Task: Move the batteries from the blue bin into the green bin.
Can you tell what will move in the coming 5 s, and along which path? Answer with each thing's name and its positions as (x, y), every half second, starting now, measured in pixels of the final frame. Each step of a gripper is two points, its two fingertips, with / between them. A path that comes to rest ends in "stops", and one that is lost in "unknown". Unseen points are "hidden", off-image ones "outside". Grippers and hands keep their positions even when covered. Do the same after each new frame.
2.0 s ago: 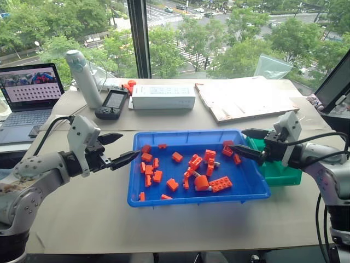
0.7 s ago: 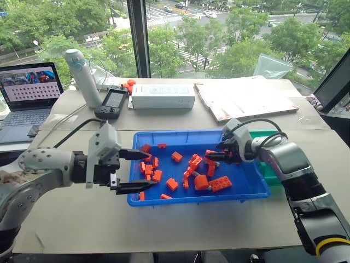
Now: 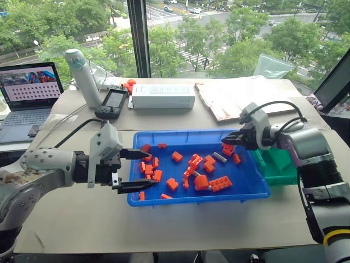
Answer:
grey battery: (220, 157) (221, 156) (220, 157) (220, 157) (226, 149) (235, 135) hidden hidden hidden hidden hidden
red round block: (201, 182) (201, 182) (201, 182) (201, 182) (201, 182) (201, 182) (201, 182) (201, 182) (205, 177) (223, 158) (227, 160)
left gripper: (150, 155)/(159, 181) (152, 155)/(161, 182) (154, 156)/(161, 183) (155, 157)/(162, 184) (155, 154)/(162, 181) (157, 150)/(164, 176) (159, 150)/(165, 176) (157, 152)/(163, 178) (155, 157)/(161, 185) (156, 160)/(161, 189) (158, 160)/(162, 188)
right gripper: (225, 138)/(221, 140) (227, 135)/(221, 137) (222, 135)/(214, 153) (221, 151)/(215, 165) (226, 146)/(221, 152) (231, 137)/(227, 144) (223, 149)/(220, 163) (203, 165)/(205, 184) (200, 169)/(201, 183) (220, 148)/(217, 163) (217, 155)/(217, 175)

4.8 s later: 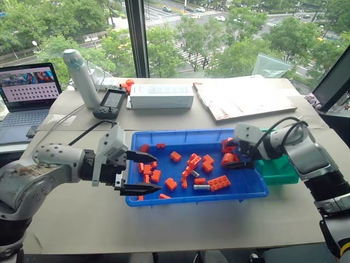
grey battery: (203, 187) (203, 187) (202, 186) (202, 184) (201, 182) (200, 181) (205, 178) (229, 169) (253, 160) hidden hidden
grey battery: (194, 173) (194, 173) (194, 173) (194, 173) (193, 170) (192, 168) (192, 167) stops
red rectangular block: (195, 162) (195, 162) (195, 162) (195, 162) (194, 160) (194, 158) (193, 157) stops
small red block: (201, 181) (201, 181) (200, 180) (199, 179) (198, 177) (197, 174) (196, 173) stops
right gripper: (225, 144)/(223, 165) (204, 173)/(208, 188) (203, 178)/(205, 189) (202, 182)/(203, 189) (201, 180)/(201, 186) (199, 178)/(199, 184) (203, 172)/(203, 179) (222, 153)/(220, 164) (241, 133)/(237, 149) (225, 133)/(225, 152) (186, 147)/(192, 167)

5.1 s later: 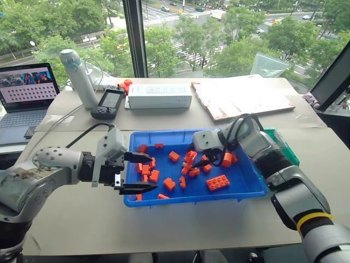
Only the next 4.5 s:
grey battery: (189, 167) (187, 168) (187, 168) (187, 168) (187, 168) (201, 152) (243, 143) (266, 149) (265, 155) (264, 157)
red rectangular block: (190, 157) (195, 156) (208, 147) hidden hidden (211, 148) stops
small red block: (186, 169) (183, 160) (198, 145) hidden hidden (200, 145) stops
small red block: (194, 173) (190, 178) (190, 178) (190, 178) (193, 179) (197, 181) stops
left gripper: (153, 159)/(157, 186) (154, 159)/(159, 187) (155, 159)/(160, 186) (155, 159)/(160, 186) (155, 159)/(160, 186) (156, 157)/(161, 184) (165, 147)/(170, 172) (161, 136)/(168, 159) (137, 128)/(152, 145) (121, 129)/(140, 142)
right gripper: (186, 150)/(192, 167) (193, 151)/(193, 159) (208, 132)/(208, 149) (191, 147)/(192, 164) (185, 157)/(186, 174) (202, 145)/(200, 159) (247, 136)/(239, 150) (271, 135)/(259, 148) (271, 125)/(256, 136) (266, 124)/(249, 136)

